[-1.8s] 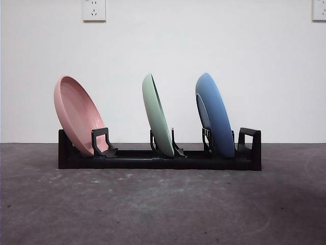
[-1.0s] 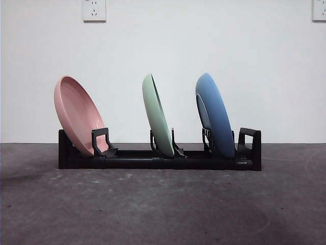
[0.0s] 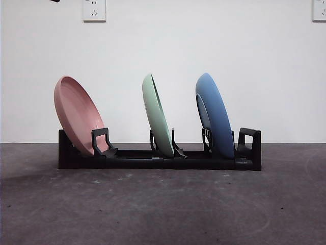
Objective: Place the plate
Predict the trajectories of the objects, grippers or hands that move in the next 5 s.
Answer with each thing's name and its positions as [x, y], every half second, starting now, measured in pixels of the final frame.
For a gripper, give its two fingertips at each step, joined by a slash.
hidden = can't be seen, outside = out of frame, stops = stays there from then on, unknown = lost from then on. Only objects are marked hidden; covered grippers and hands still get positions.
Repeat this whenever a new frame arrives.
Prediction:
blue plate: [215, 115] [215, 115] [215, 115] [215, 116] [215, 116] [217, 74] [237, 34] [232, 65] [212, 146] [190, 192] [181, 201]
left gripper: [58, 1]/[94, 0] [43, 22]/[81, 0] [11, 6]/[51, 0] outside outside outside outside outside outside outside outside
right gripper: outside [269, 0]/[303, 17] [212, 4]/[242, 49] [204, 48]/[223, 69] [198, 81]/[207, 83] [205, 33]/[211, 34] [212, 1]/[221, 1] [191, 38]/[202, 36] [162, 140]/[174, 131] [131, 197]/[149, 181] [93, 95]/[140, 108]

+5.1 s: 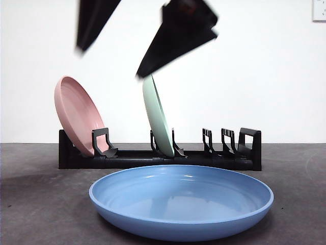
pink plate: [80, 116] [80, 116] [80, 116] [80, 116] [81, 116] [78, 112] [75, 90] [76, 58] [81, 30] hidden [120, 8]
left gripper: outside [8, 67]/[29, 43] [28, 73]/[76, 65] [46, 77]/[79, 84] [57, 81]/[72, 89] [58, 76]/[65, 80] [55, 53]/[60, 57] [49, 27]/[54, 31] [48, 5]/[52, 8] outside outside
right gripper: [81, 50]/[140, 76] [207, 0]/[253, 27] [262, 0]/[298, 11] [268, 0]/[303, 10] stops

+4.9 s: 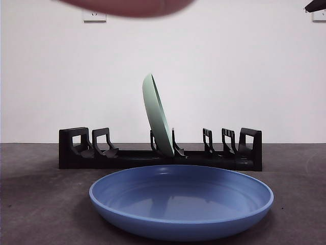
pink plate: [120, 0] [123, 61] [159, 117] [175, 158] [180, 178] [180, 189] stops
left gripper: outside [64, 66]/[74, 61] [103, 111]/[111, 107] [117, 149]/[124, 145] [122, 158]/[129, 153] [105, 145]/[145, 128] [67, 72]/[114, 34] outside outside outside outside
right gripper: [270, 0]/[306, 9] [270, 0]/[306, 9] [270, 0]/[306, 9] [270, 0]/[306, 9] [270, 0]/[306, 9] [270, 0]/[306, 9] [270, 0]/[306, 9] [266, 0]/[298, 7] [214, 0]/[244, 36] [142, 24]/[171, 63] [132, 63]/[160, 88]

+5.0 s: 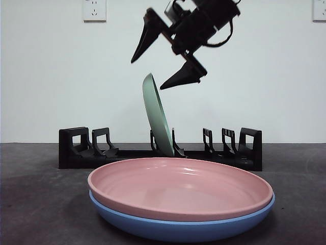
green plate: [158, 115] [158, 115] [160, 114] [166, 77] [183, 31] [201, 21] [203, 46] [191, 122] [183, 155] [180, 177] [179, 182]
right gripper: [132, 62]/[160, 88] [137, 78]/[155, 89] [144, 82]/[154, 84] [153, 39]/[161, 40] [166, 0]/[174, 0] [170, 2]/[179, 2] [160, 16]/[172, 12] [141, 118]/[154, 109] [134, 163]/[147, 152] [130, 63]/[187, 66] outside

